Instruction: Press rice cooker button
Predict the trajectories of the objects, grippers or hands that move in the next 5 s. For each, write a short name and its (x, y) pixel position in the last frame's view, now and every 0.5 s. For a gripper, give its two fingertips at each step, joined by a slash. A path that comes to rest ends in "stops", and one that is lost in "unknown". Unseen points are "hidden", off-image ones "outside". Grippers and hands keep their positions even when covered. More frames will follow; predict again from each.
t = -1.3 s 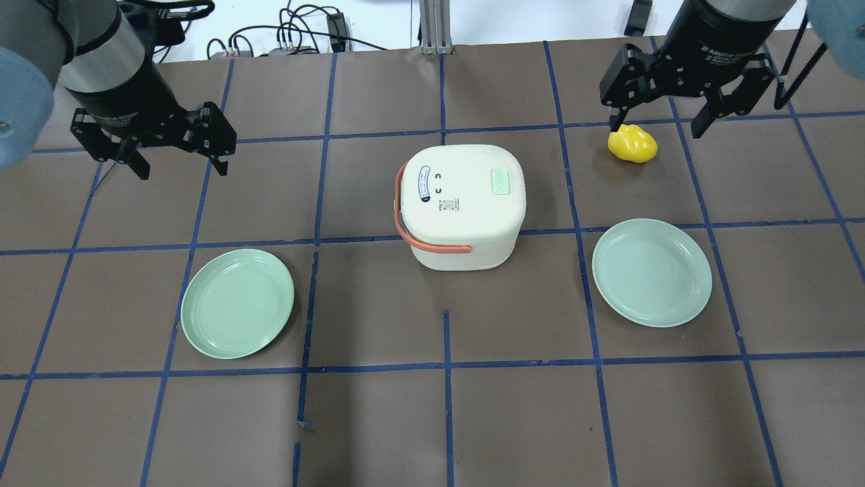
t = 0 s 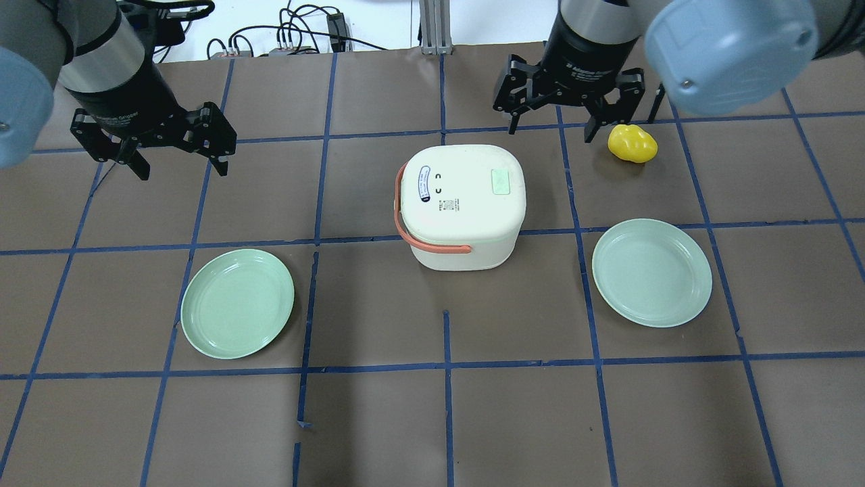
robot's right gripper: (521, 128)/(591, 136) (492, 145)/(528, 149) (501, 161)/(501, 161) (503, 174)/(503, 174) (503, 177)/(504, 177) (504, 182)/(504, 183) (503, 178)/(503, 178) (507, 159)/(518, 160) (539, 100)/(601, 101) (621, 112)/(701, 106) (629, 136)/(708, 131)

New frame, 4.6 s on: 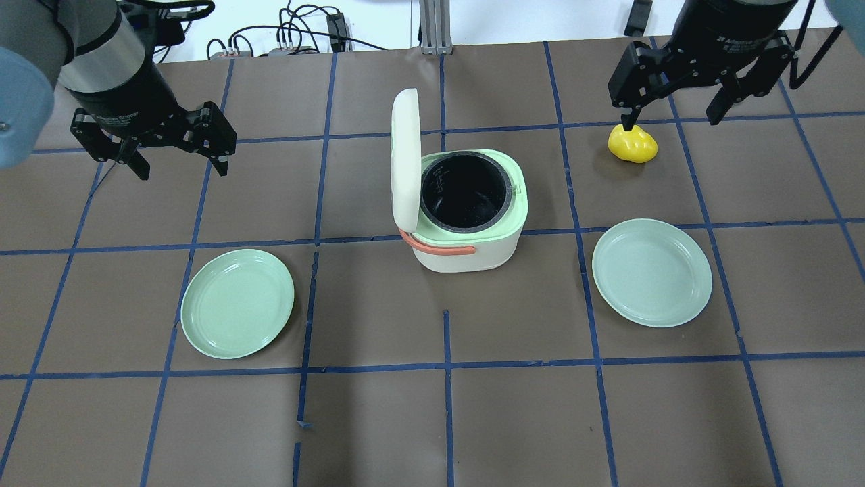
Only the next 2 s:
robot's right gripper: (628, 122)/(708, 116) (628, 136)/(707, 132) (625, 137)/(703, 133) (618, 137)/(695, 134) (615, 137)/(691, 135)

